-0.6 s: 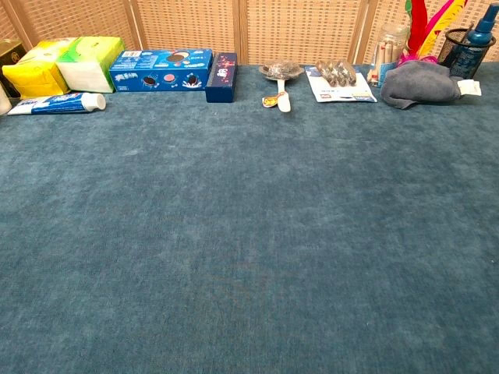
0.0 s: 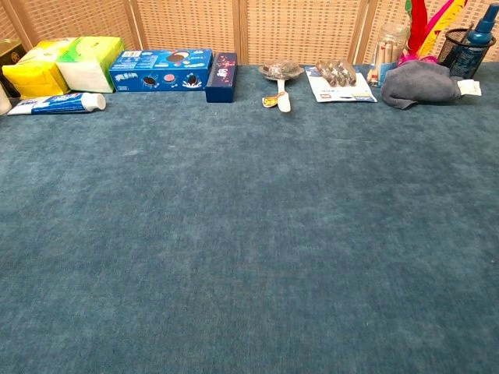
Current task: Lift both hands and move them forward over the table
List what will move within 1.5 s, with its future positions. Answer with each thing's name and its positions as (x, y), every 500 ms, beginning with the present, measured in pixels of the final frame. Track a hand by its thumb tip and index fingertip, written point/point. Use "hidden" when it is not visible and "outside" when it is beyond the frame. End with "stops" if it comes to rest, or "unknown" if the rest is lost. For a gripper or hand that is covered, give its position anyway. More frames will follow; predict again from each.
left robot hand: outside outside (81, 82)/(28, 17) (134, 108)/(70, 37)

